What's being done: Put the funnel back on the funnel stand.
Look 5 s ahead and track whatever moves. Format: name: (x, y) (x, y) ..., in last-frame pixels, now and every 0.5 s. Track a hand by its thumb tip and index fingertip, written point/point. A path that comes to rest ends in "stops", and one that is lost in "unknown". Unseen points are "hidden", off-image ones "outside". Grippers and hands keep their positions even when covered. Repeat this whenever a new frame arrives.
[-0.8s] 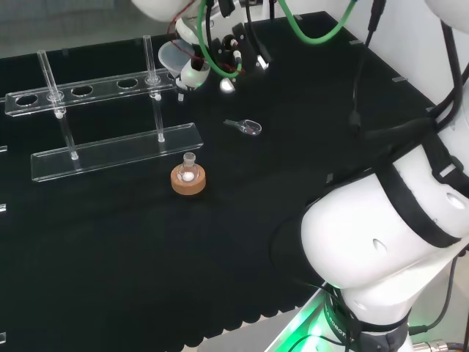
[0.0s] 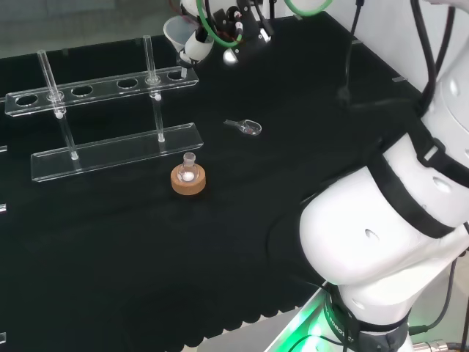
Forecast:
translucent plastic funnel: (181, 40) (184, 33) (187, 27) (184, 27) (177, 34) (176, 39) (176, 48) (175, 57) (175, 62) (175, 67) (175, 70)
robot hand: (182, 63)/(191, 52) (185, 56)/(193, 45) (187, 49)/(196, 39) (185, 48)/(193, 38) (178, 55)/(186, 45) (177, 60)/(186, 49) (178, 68)/(186, 58) (175, 75)/(185, 65) (171, 76)/(188, 65) (166, 74)/(196, 60) (161, 70)/(205, 53)

